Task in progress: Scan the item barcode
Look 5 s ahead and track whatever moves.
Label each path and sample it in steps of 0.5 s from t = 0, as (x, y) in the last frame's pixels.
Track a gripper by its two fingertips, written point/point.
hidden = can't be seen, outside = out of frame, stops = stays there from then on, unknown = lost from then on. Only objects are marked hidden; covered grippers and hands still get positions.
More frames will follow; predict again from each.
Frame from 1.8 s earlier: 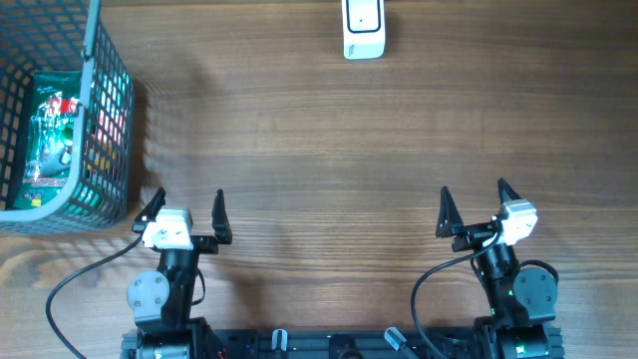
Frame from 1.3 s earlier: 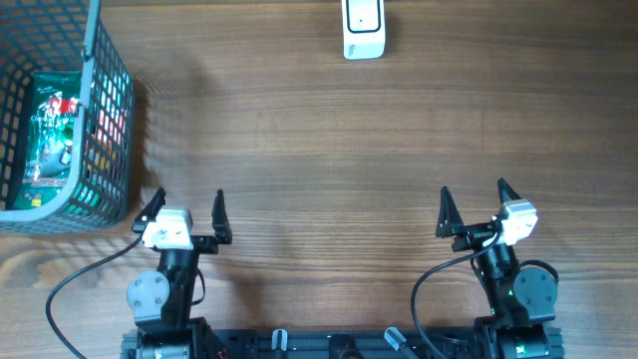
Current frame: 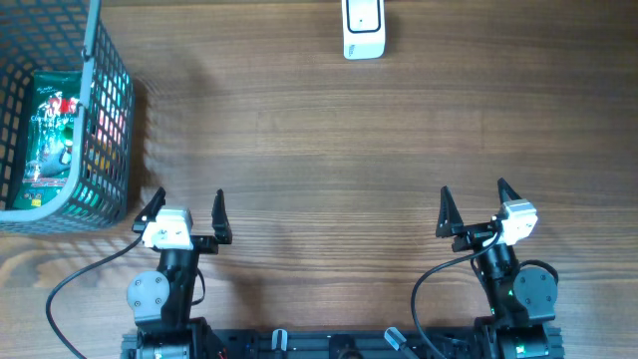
robot's left gripper: (164, 189)/(219, 192) (164, 189)/(219, 192) (164, 189)/(219, 192) (164, 189)/(219, 192) (164, 189)/(219, 192) (164, 189)/(219, 192) (164, 189)/(219, 192) (164, 189)/(218, 191) (167, 182)/(223, 189) (161, 161)/(219, 172) (224, 162)/(263, 196)

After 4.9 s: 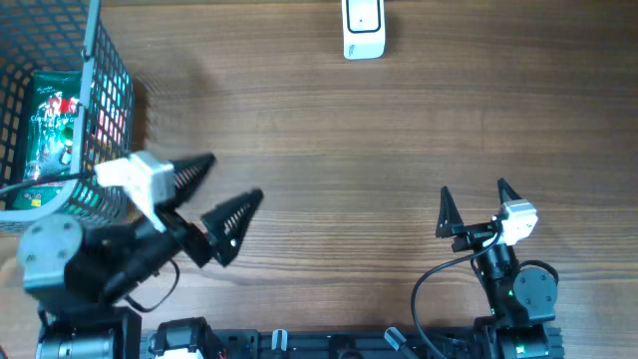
red sauce bottle with green cap: (90, 148) (90, 148) (90, 148) (90, 148) (90, 148) (90, 148) (90, 148) (90, 148) (90, 148) (86, 140) (74, 112)
robot's left gripper: (212, 153)/(256, 187) (210, 145)/(248, 158) (91, 88)/(144, 49) outside/(9, 89) (19, 164)/(55, 111) (45, 152)/(76, 105) (62, 156)/(91, 113) (81, 153)/(95, 133) (81, 150)/(93, 132) (80, 148)/(92, 131) (50, 126)/(63, 106)

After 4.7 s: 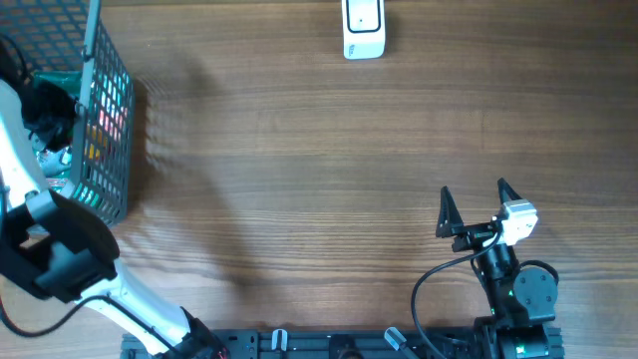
red sauce bottle with green cap: (84, 136) (68, 97) (52, 58) (137, 74) (238, 115) (273, 131) (285, 138) (293, 142) stops
robot's left gripper: (72, 141)/(84, 123) (28, 110)/(40, 88) outside (132, 88)/(151, 71) (228, 109)/(250, 100) (264, 130)/(285, 124) (280, 145)/(299, 140) (269, 143)/(315, 130) (191, 71)/(248, 41) outside outside

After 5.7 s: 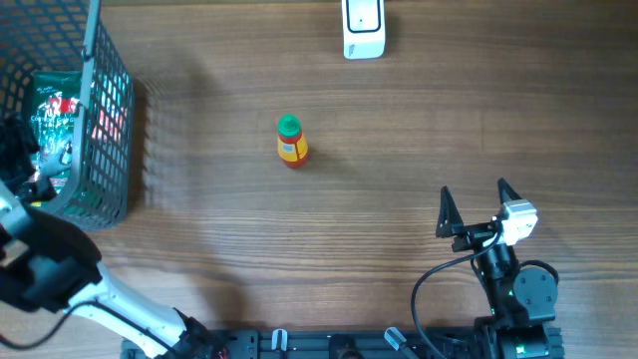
small jar with green lid: (87, 198) (87, 198) hidden hidden hidden (60, 158) hidden hidden hidden hidden hidden
robot's left gripper: (57, 198)/(44, 153) (71, 207)/(68, 166) (90, 218)/(92, 180) (104, 225)/(106, 188) (102, 206)/(102, 180) (65, 175)/(65, 144) (35, 150)/(29, 103) (190, 161)/(212, 124) (310, 213)/(337, 190) (320, 214)/(344, 196) (314, 216)/(349, 191)

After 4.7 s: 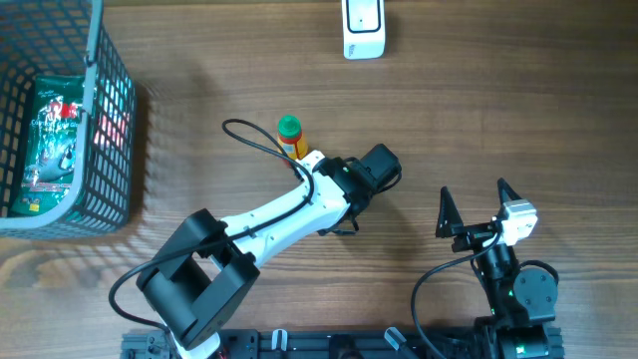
robot's left gripper: (319, 214)/(347, 194) (311, 219)/(348, 191) (288, 235)/(328, 208) (269, 227)/(312, 195) (220, 199)/(266, 165) (156, 149)/(203, 105) (50, 149)/(80, 84) outside (25, 191)/(15, 131) (38, 193)/(28, 137) (43, 195)/(35, 142)

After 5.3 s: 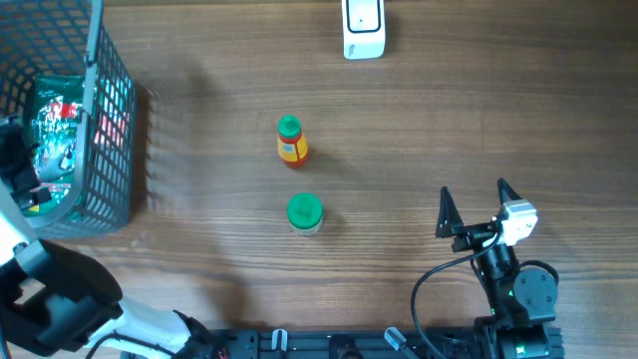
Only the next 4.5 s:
green glove packet: (54, 145) (54, 145) (54, 144) (51, 144) (37, 143) (22, 114) (18, 89) (45, 67) (115, 86) (165, 138)
robot's left gripper: (44, 200)/(30, 149) (69, 198)/(40, 162) (93, 165)/(60, 134) (90, 169)/(90, 169) (22, 170)/(22, 170) (10, 149)/(10, 149) outside outside (101, 93)/(101, 93) (136, 136)/(136, 136)

